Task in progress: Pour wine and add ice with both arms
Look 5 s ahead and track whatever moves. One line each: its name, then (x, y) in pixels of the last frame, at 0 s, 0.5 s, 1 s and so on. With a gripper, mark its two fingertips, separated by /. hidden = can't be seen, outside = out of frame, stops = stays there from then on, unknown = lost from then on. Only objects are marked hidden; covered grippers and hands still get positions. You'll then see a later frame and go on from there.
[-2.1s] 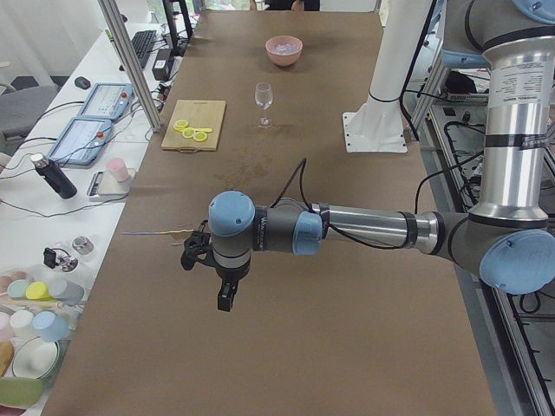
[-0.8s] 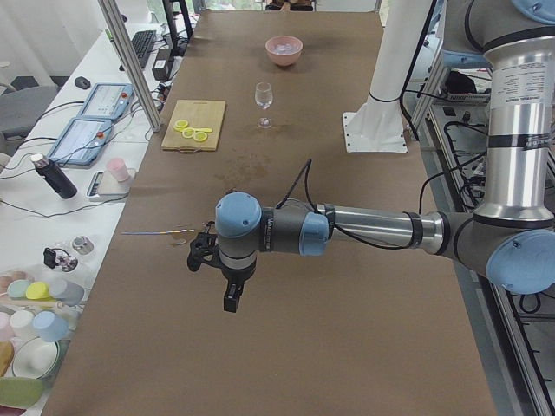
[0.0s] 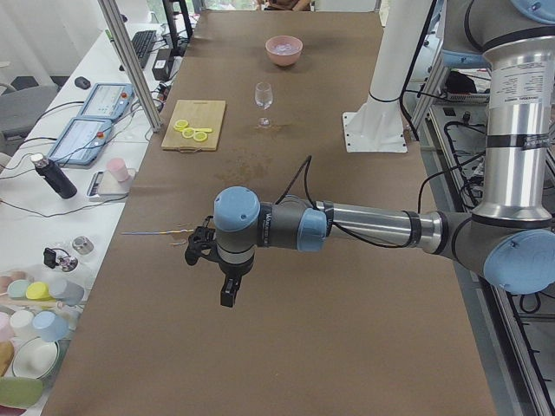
robot's left gripper: (231, 301)/(241, 270) (230, 300)/(240, 269) (221, 291)/(234, 261) (218, 254)/(229, 226) (235, 202)/(241, 176) (250, 190)/(250, 166) (266, 194)/(261, 173) (266, 198)/(261, 179) (258, 202)/(255, 185) (254, 207)/(251, 191) (246, 211)/(241, 195)

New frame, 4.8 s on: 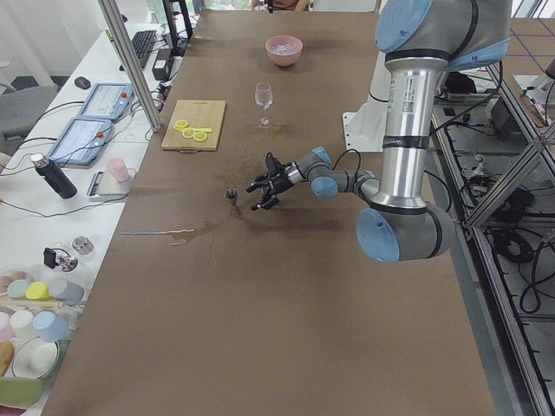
steel jigger: (233, 203) (233, 203) (233, 203) (234, 203) (233, 184) (232, 164) (230, 143) (246, 112) (261, 94) (273, 85) (279, 83)
robot's left gripper: (251, 209)/(247, 193) (237, 210)/(232, 195) (232, 212)/(226, 197) (231, 216)/(226, 201) (228, 212)/(224, 203) (223, 194)/(222, 190) (222, 156)/(222, 152) (236, 117)/(237, 114) (256, 101)/(257, 98) (269, 92)/(270, 90) (273, 92)/(274, 89)

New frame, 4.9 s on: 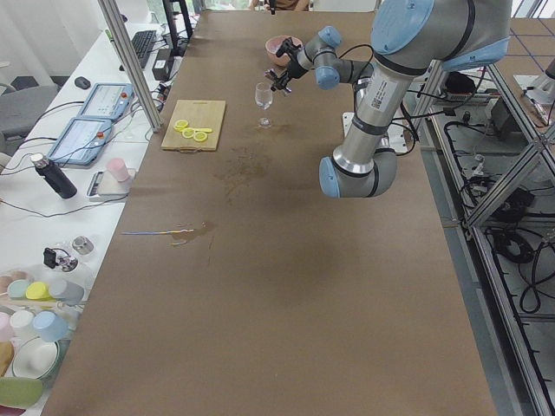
steel jigger: (278, 83) (281, 83) (282, 80) (281, 78) (280, 77) (279, 74) (279, 72) (276, 72) (264, 77) (253, 82) (242, 91)
robot's left gripper: (272, 91)/(274, 88) (277, 92)/(278, 90) (277, 90)/(279, 87) (277, 88)/(279, 86) (277, 89)/(279, 87) (277, 88)/(279, 87) (278, 84)/(280, 82) (277, 84)/(279, 83) (275, 82)/(278, 80) (259, 87)/(261, 84) (234, 102)/(236, 99)

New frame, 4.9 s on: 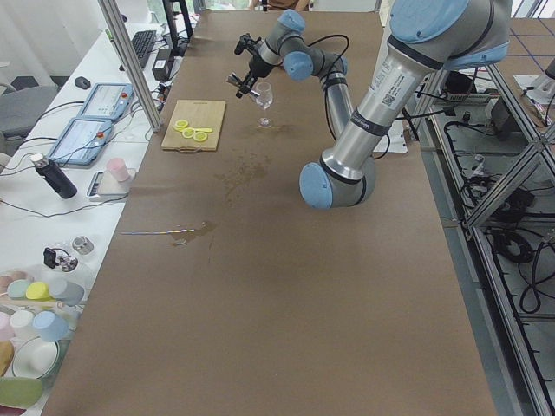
steel jigger: (243, 87) (239, 121) (235, 155) (235, 177) (239, 186) (241, 190) (243, 192) stops
robot's left gripper: (237, 99)/(238, 96) (218, 130)/(218, 127) (221, 167)/(220, 163) (230, 187)/(229, 183) (231, 194)/(230, 190) (234, 198)/(233, 194) (235, 199)/(234, 195) (236, 201)/(234, 191) (243, 203)/(239, 185) (258, 200)/(254, 182) (268, 179)/(266, 161)

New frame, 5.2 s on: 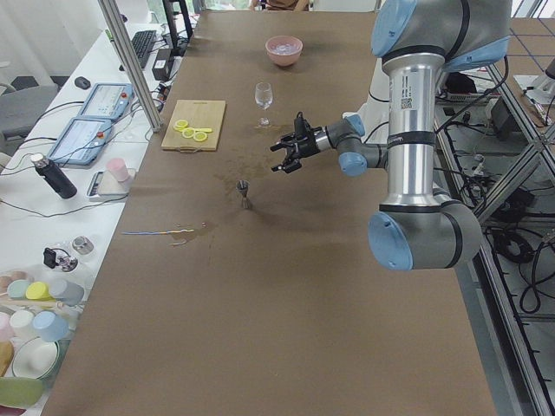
clear ice cube: (284, 49) (284, 49) (284, 49) (284, 49) (284, 49) (284, 49) (284, 49) (284, 49) (280, 46) (271, 40) (264, 37)
robot's left gripper: (271, 170)/(270, 152) (258, 170)/(261, 155) (247, 187)/(255, 172) (222, 209)/(235, 189) (212, 209)/(226, 190) (213, 212)/(226, 192) (213, 214)/(226, 194) (213, 216)/(225, 196) (213, 217)/(225, 196) (211, 219)/(225, 199) (209, 236)/(226, 216)
robot's right gripper: (264, 10)/(264, 4) (264, 11)/(263, 5) (270, 24)/(268, 18) (277, 37)/(274, 29) (282, 45)/(278, 36) (285, 47)/(280, 39) (285, 49)/(280, 42) (284, 51)/(280, 45) (283, 49)/(281, 47) (275, 39)/(273, 38) (262, 37)/(261, 35)

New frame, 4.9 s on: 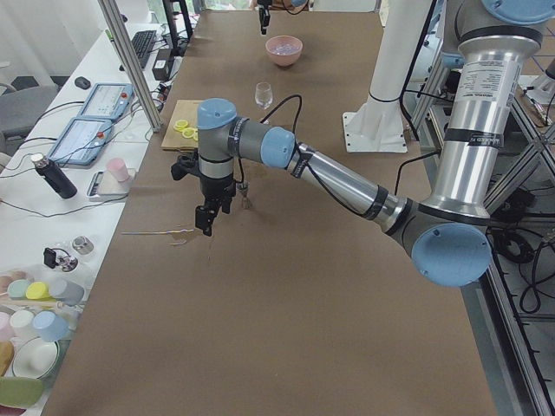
clear ice cube: (264, 34) (265, 56) (265, 72) (265, 77) (265, 82) (264, 92) (264, 101) stops
robot's left gripper: (208, 234)/(225, 214) (210, 247)/(226, 226) (209, 253)/(225, 231) (209, 255)/(225, 233) (209, 257)/(225, 234) (209, 257)/(225, 234) (208, 257)/(224, 235) (205, 269)/(221, 244) (211, 276)/(224, 248) (220, 289)/(230, 258) (225, 298)/(233, 266)
robot's right gripper: (263, 36)/(262, 34) (260, 54)/(260, 53) (265, 75)/(265, 74) (266, 80)/(266, 79) (264, 82)/(264, 80) (263, 82)/(263, 80) (261, 77)/(261, 71) (256, 55)/(255, 48) (253, 35)/(251, 28) (259, 22)/(258, 16) (263, 12)/(263, 6)

